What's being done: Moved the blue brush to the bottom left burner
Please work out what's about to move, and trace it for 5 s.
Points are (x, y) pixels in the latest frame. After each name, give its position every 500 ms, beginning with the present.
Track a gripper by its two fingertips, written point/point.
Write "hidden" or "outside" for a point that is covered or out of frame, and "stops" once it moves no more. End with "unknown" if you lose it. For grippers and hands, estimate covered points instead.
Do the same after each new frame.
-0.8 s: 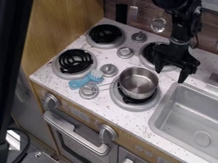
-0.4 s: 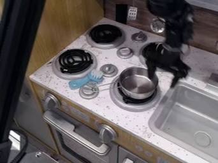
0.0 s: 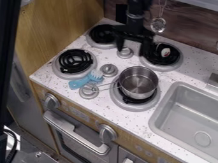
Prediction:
blue brush: (87, 79) (87, 79) (87, 80) (86, 81) (86, 81) (87, 80) (87, 80) (96, 66) (90, 55) (76, 55) (77, 60)
black robot gripper: (120, 51)/(141, 56) (92, 50)/(111, 55) (80, 65)/(98, 69) (81, 66)/(100, 71) (84, 70)/(101, 74) (86, 74)/(102, 78) (89, 78)/(103, 82) (98, 64)/(111, 67) (91, 52)/(104, 55) (76, 52)/(91, 55) (74, 55)/(92, 56)

